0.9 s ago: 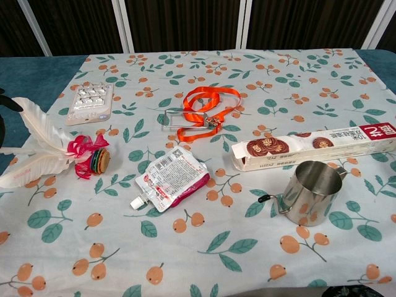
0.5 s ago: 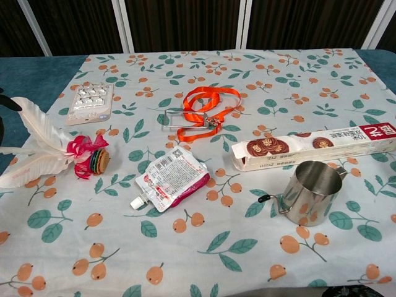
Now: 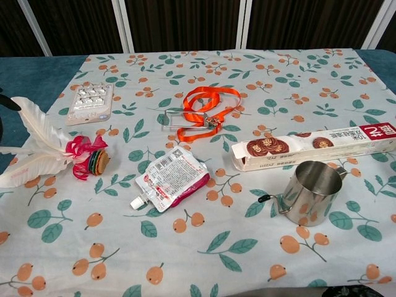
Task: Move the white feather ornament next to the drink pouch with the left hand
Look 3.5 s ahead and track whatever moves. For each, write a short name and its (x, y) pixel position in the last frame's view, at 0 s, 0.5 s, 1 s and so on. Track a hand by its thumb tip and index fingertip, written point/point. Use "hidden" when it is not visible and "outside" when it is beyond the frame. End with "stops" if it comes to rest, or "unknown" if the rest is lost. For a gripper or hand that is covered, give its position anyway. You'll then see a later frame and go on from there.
white feather shuttlecock ornament: (55, 150) (56, 150) (68, 138) (96, 123) (116, 130) (110, 129) stops
left robot hand: (0, 152)/(0, 144) (0, 150)/(1, 144) (22, 119)/(26, 115) (73, 99)/(77, 95) (103, 115)/(131, 83) (91, 118)/(147, 34) outside outside

